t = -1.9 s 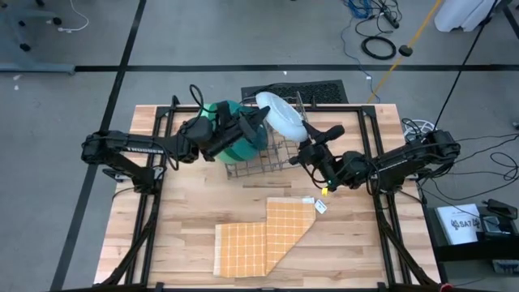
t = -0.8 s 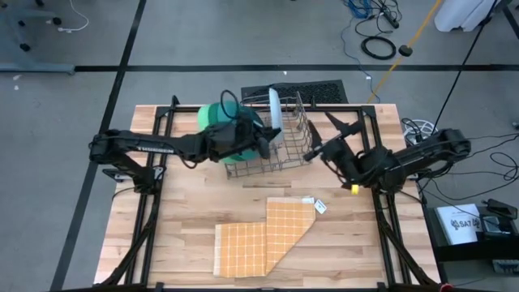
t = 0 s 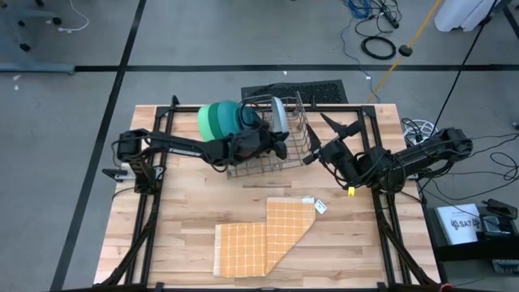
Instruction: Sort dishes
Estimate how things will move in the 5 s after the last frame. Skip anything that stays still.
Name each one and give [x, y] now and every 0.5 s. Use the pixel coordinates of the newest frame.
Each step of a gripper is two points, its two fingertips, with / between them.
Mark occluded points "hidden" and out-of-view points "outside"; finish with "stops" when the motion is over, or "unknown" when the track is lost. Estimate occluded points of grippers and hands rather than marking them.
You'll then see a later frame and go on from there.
pale blue plate: [278, 122] [277, 122] [275, 123] [274, 123] [272, 125] [271, 128] [269, 130] [269, 132] [272, 132] [279, 131] [281, 130]
robot's left gripper: [288, 132]/[288, 132] [287, 133]/[287, 133] [285, 134]/[285, 134] [284, 136]/[285, 136] [283, 136]/[288, 139] [284, 141]/[289, 144] [282, 146]/[289, 151] [282, 146]/[288, 151] [285, 149]/[285, 149] [288, 154]/[288, 154] [286, 149]/[286, 149]
robot's right gripper: [308, 124]/[321, 114] [307, 125]/[319, 115] [299, 130]/[310, 120] [300, 127]/[309, 120] [302, 125]/[308, 119] [300, 123]/[307, 117] [293, 125]/[299, 119] stops

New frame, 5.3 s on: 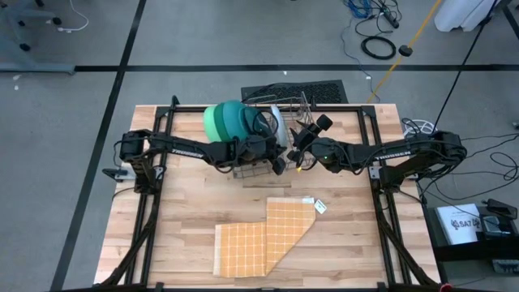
pale blue plate: [278, 128] [277, 127] [276, 128] [275, 130] [277, 131] [279, 126] [276, 127] [274, 129] [275, 129] [267, 131] [266, 132]
robot's left gripper: [286, 146]/[286, 147] [284, 144]/[285, 145] [283, 144]/[286, 147] [284, 144]/[288, 149] [286, 147]/[287, 148] [289, 146]/[289, 146] [284, 144]/[285, 145] [281, 145]/[284, 148] [278, 143]/[286, 151] [274, 143]/[281, 153] [247, 142]/[255, 154]
robot's right gripper: [291, 127]/[296, 121] [290, 128]/[295, 122] [290, 128]/[295, 122] [290, 128]/[295, 122] [290, 128]/[295, 122] [290, 128]/[295, 122] [290, 128]/[295, 122] [290, 129]/[295, 123] [289, 130]/[294, 124] [282, 136]/[286, 129] [274, 162]/[276, 154]

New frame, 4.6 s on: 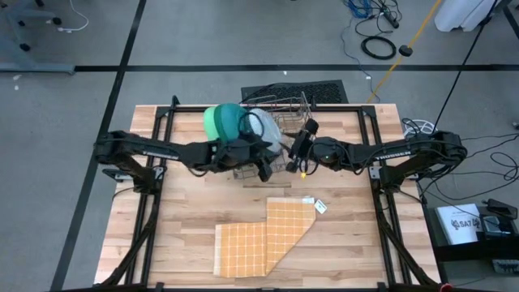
robot's left gripper: [273, 144]/[280, 154] [238, 146]/[246, 157] [229, 171]/[229, 171] [226, 173]/[226, 173] [216, 166]/[216, 166] [213, 168]/[213, 168] [209, 169]/[209, 169] [205, 169]/[205, 169] [206, 172]/[206, 172] [208, 178]/[208, 178] [208, 178]/[208, 178]
robot's right gripper: [279, 140]/[283, 133] [275, 169]/[275, 161] [290, 176]/[290, 175] [319, 170]/[319, 170] [324, 172]/[324, 172] [329, 175]/[329, 175] [331, 176]/[331, 176] [330, 177]/[330, 177] stops

